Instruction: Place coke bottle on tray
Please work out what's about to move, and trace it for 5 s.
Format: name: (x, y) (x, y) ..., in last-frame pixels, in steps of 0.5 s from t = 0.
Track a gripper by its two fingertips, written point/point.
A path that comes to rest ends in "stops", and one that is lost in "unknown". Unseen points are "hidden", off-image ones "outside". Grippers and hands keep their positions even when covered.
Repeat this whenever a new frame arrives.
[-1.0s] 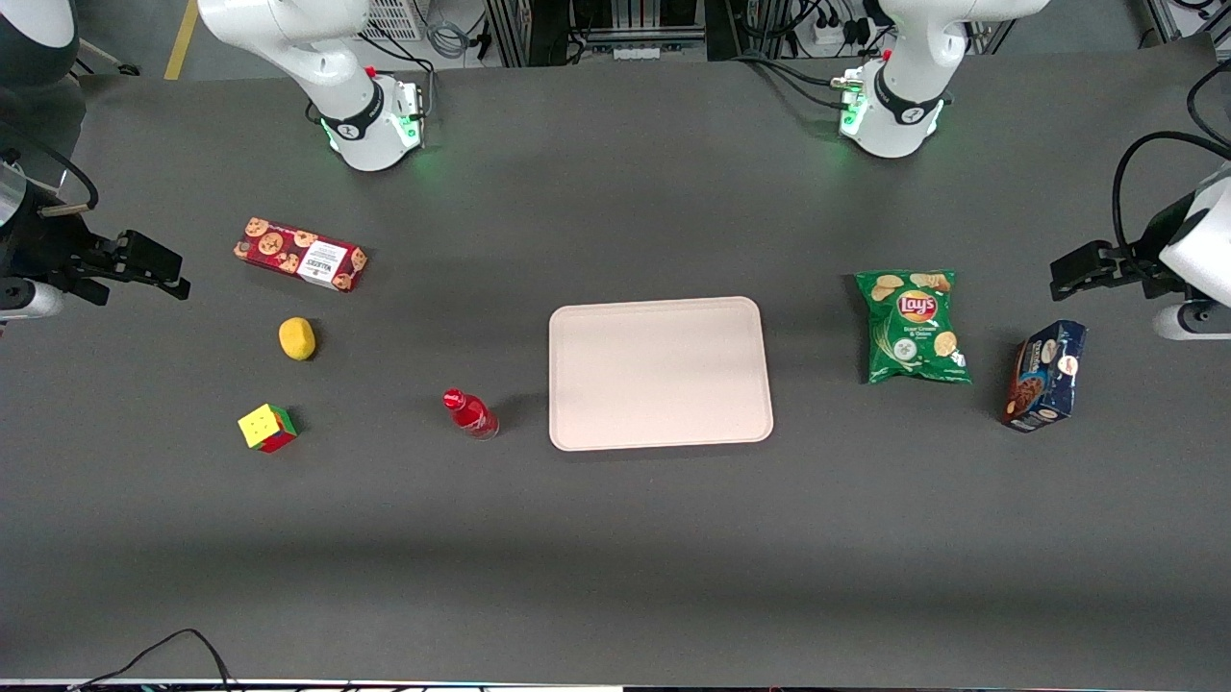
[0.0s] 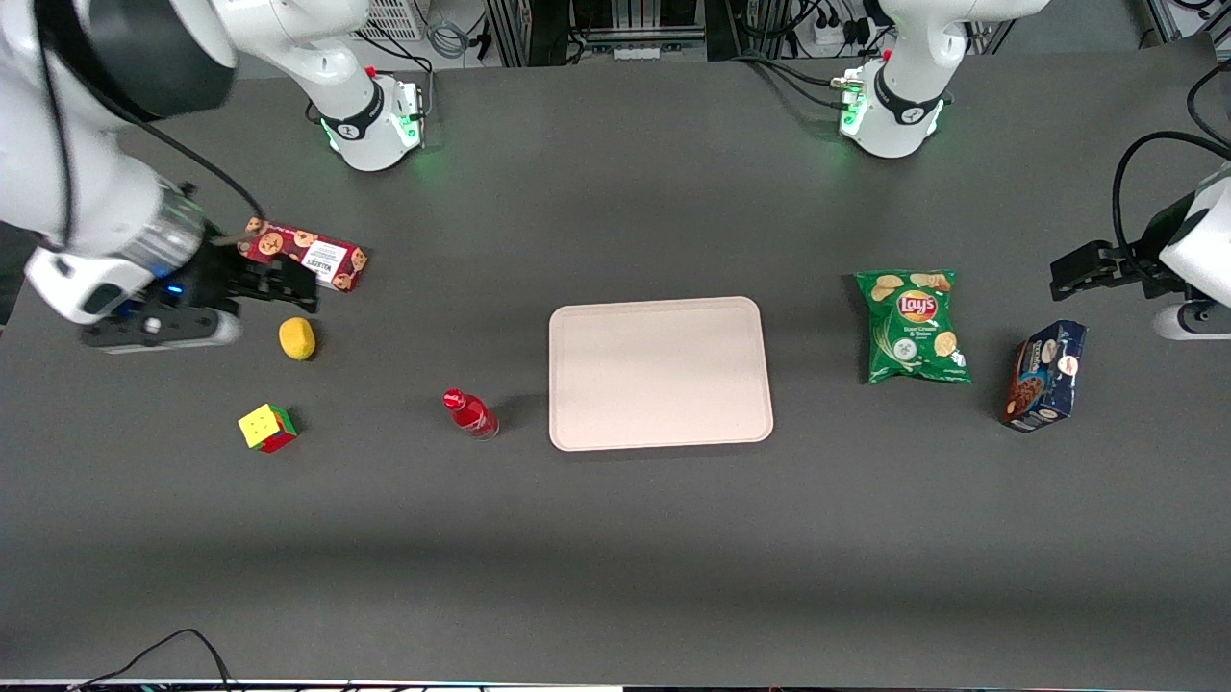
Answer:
red coke bottle: (469, 411) (469, 411) (469, 411) (469, 411) (469, 411) (469, 411) (455, 408) (443, 376) (477, 328) (552, 323) (587, 348)
gripper: (237, 313)/(310, 306) (365, 365)/(432, 360) (417, 398)/(478, 394) (433, 403)/(490, 398) (433, 403)/(488, 398) (449, 403)/(476, 401) (443, 404)/(465, 403) (410, 357)/(435, 355) (442, 302)/(469, 297) (543, 290)/(569, 288) (575, 340)/(598, 339)

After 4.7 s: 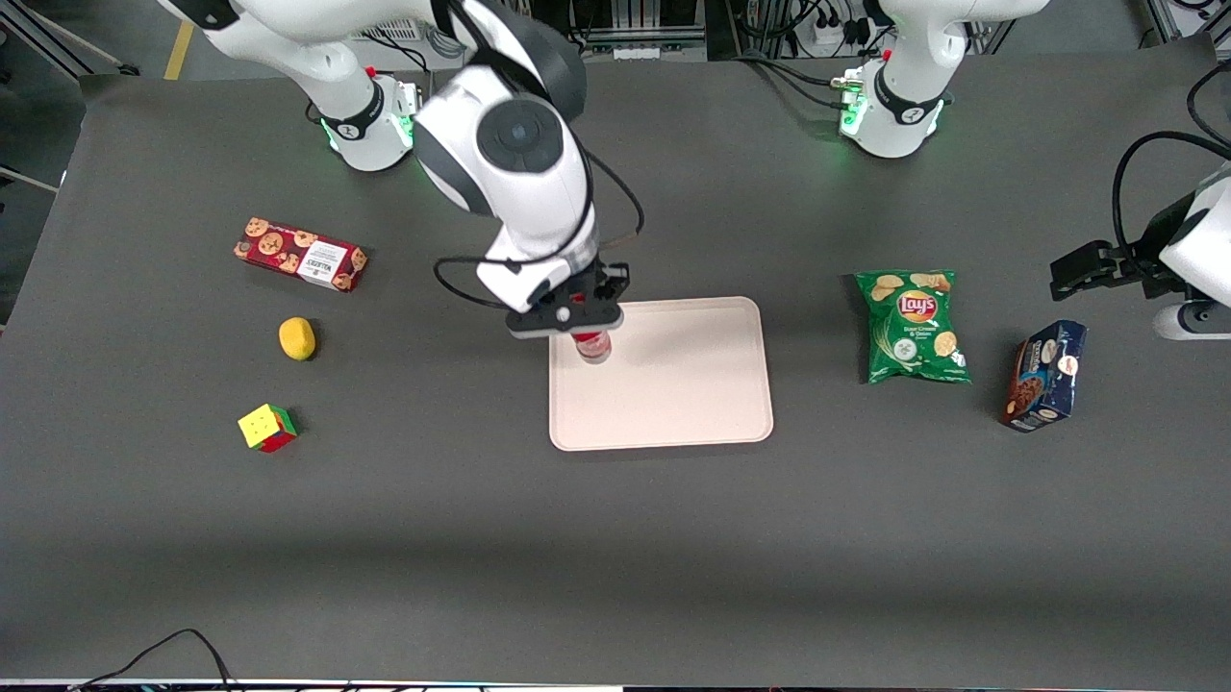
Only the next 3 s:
red coke bottle: (589, 334) (585, 360) (583, 377) stops
gripper: (573, 310)/(597, 308) (573, 361)/(594, 361) (569, 368)/(590, 367) (546, 375)/(601, 373) (378, 368)/(447, 373) (116, 335)/(193, 332) (129, 318)/(204, 312)

